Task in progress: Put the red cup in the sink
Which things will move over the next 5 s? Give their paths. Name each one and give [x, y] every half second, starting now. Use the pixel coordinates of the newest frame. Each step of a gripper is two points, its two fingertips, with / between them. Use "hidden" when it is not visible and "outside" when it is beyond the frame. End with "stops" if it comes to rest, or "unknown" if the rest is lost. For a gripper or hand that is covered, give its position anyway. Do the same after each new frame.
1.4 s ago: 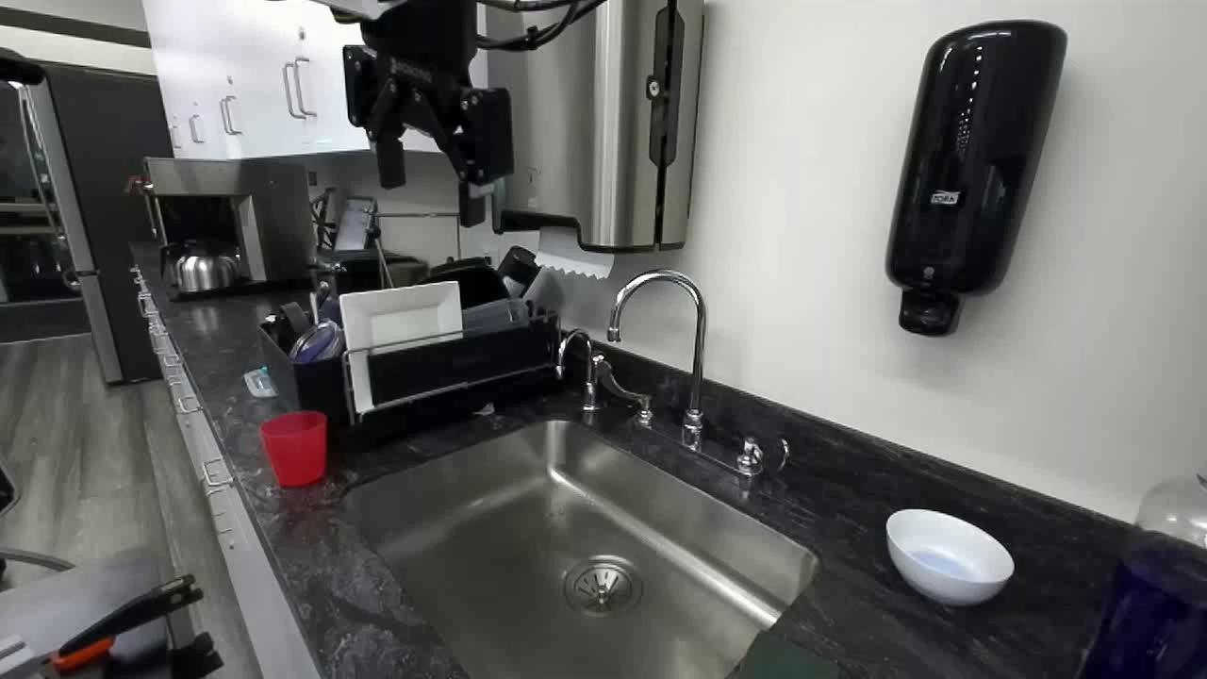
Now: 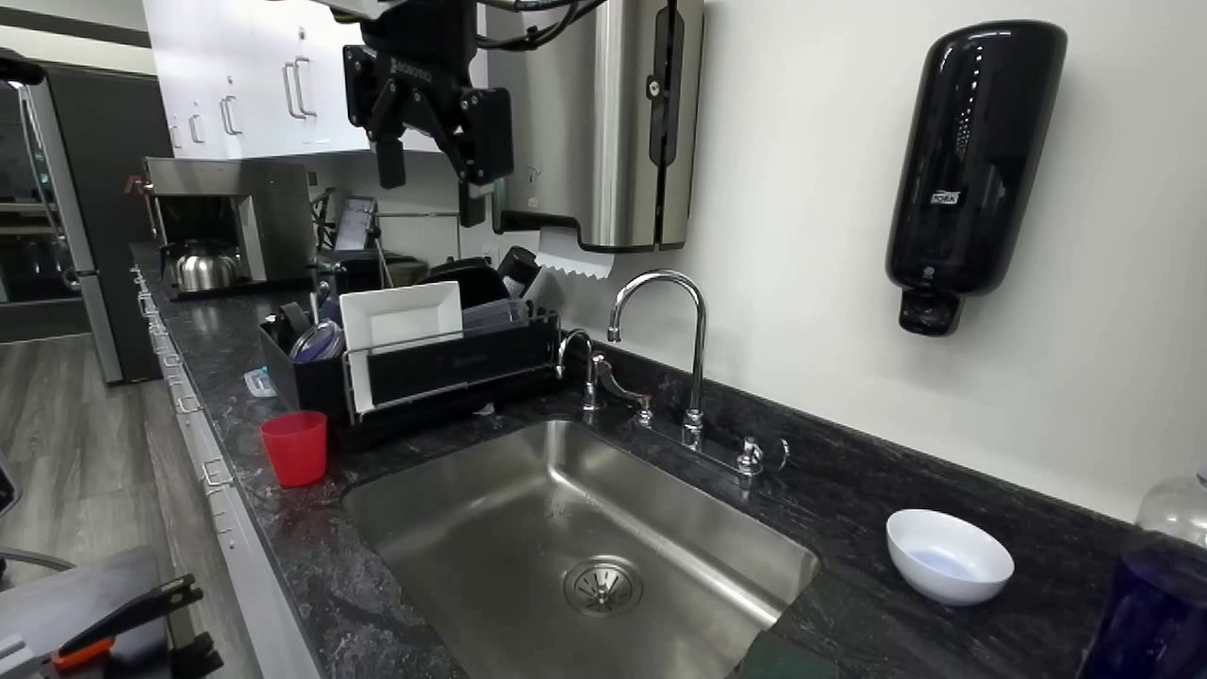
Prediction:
gripper: [470, 223]/[396, 189] [463, 224]/[391, 190] [419, 266]/[349, 232] [402, 322]/[331, 289] [413, 351]/[342, 322] [428, 354]/[363, 330] [419, 357]/[356, 337] [418, 357]/[355, 337] [398, 392]/[336, 369] [383, 418]/[323, 393] [356, 430]/[297, 405]

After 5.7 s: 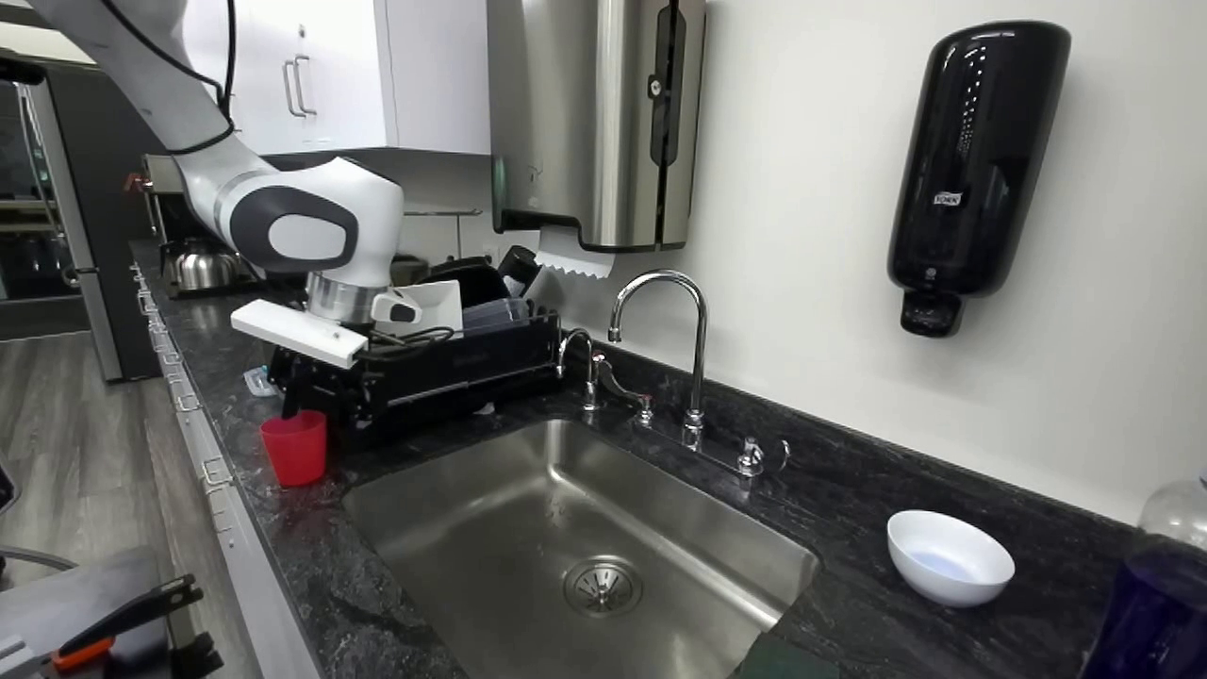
red plastic cup: [294, 449] [294, 449] [300, 445] [306, 440] [311, 412] [315, 378] [363, 393] [416, 411] [468, 430] [478, 461] [471, 494]
gripper: [352, 439]/[294, 417] [356, 444]/[302, 426] [341, 445]/[318, 438] [335, 441]/[333, 440] [325, 405]/[322, 404] [341, 372]/[339, 371] [401, 373]/[399, 372] [455, 392]/[453, 391] [491, 431]/[488, 430] [503, 463]/[501, 462] [494, 497]/[492, 495]

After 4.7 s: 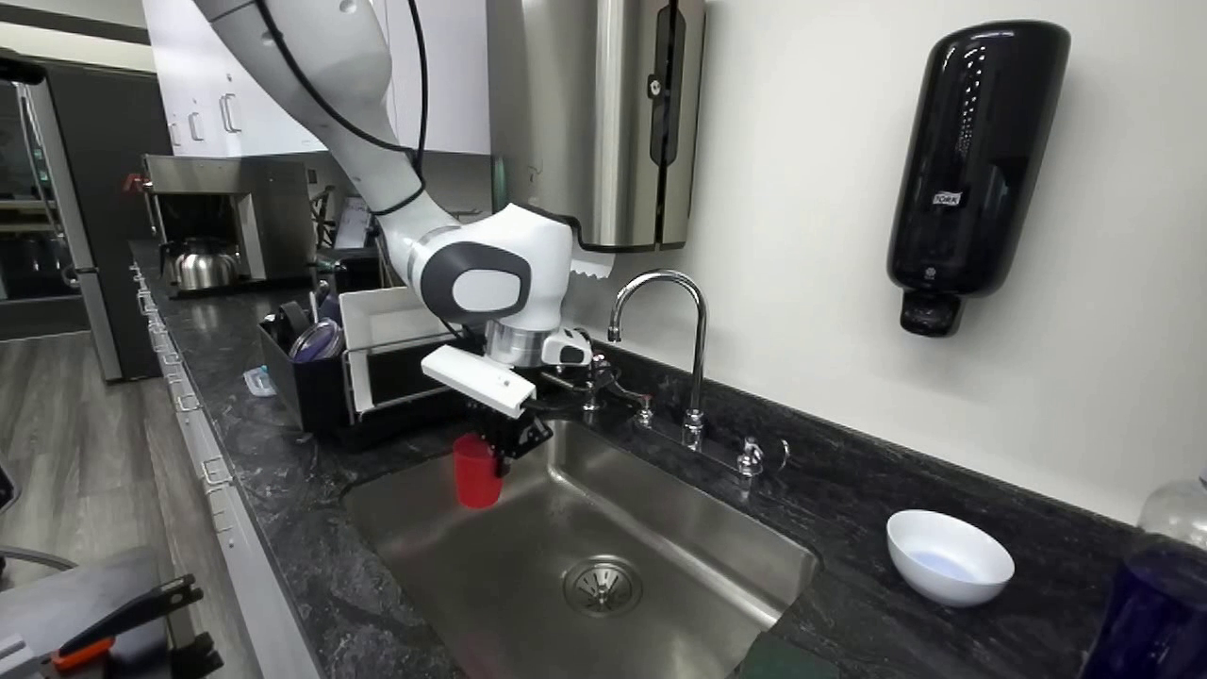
red plastic cup: [477, 470] [468, 507] [471, 517] [468, 528] [473, 534] [479, 540] stops
gripper: [500, 473]/[498, 472] [492, 506]/[490, 505] [495, 514]/[493, 513] [491, 527]/[488, 526] [495, 531]/[493, 530] [500, 539]/[498, 538] [510, 545]/[486, 536] [515, 505]/[467, 488] [473, 468]/[421, 449] [456, 443]/[400, 421] [469, 436]/[412, 411]

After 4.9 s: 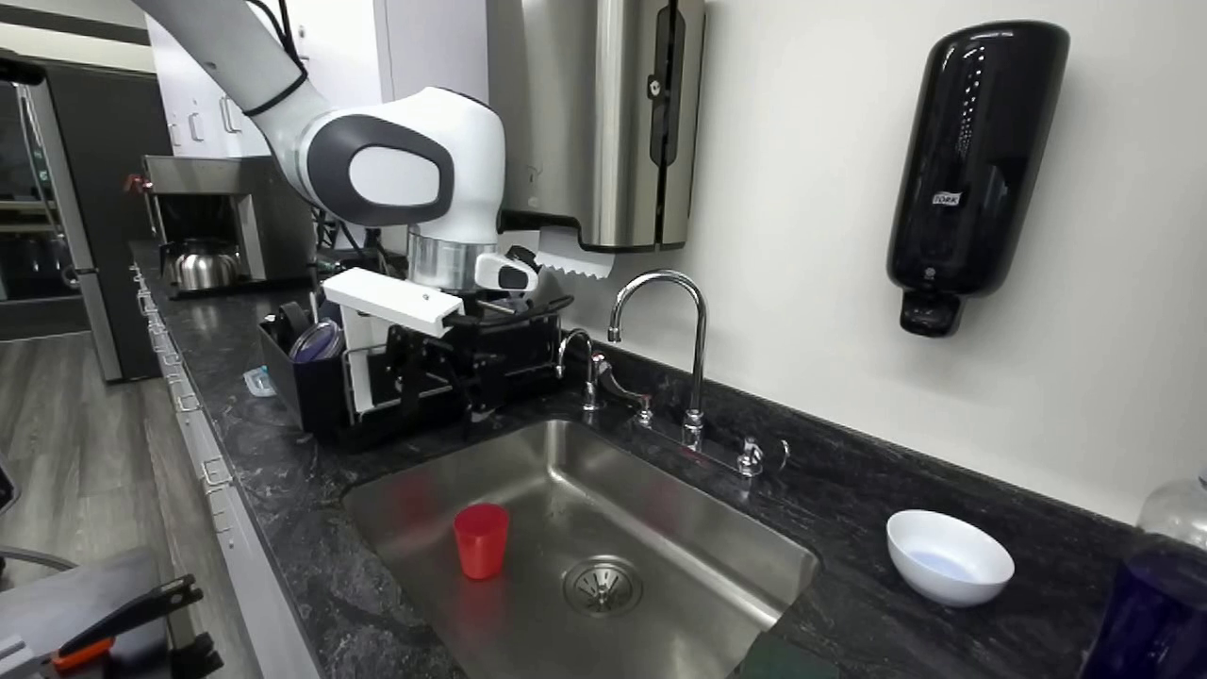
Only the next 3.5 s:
gripper: [468, 437]/[411, 412] [466, 432]/[410, 406] [466, 430]/[411, 404] [493, 417]/[441, 393] [527, 440]/[473, 411] [547, 460]/[493, 427] [553, 469]/[500, 433] [557, 470]/[504, 435]

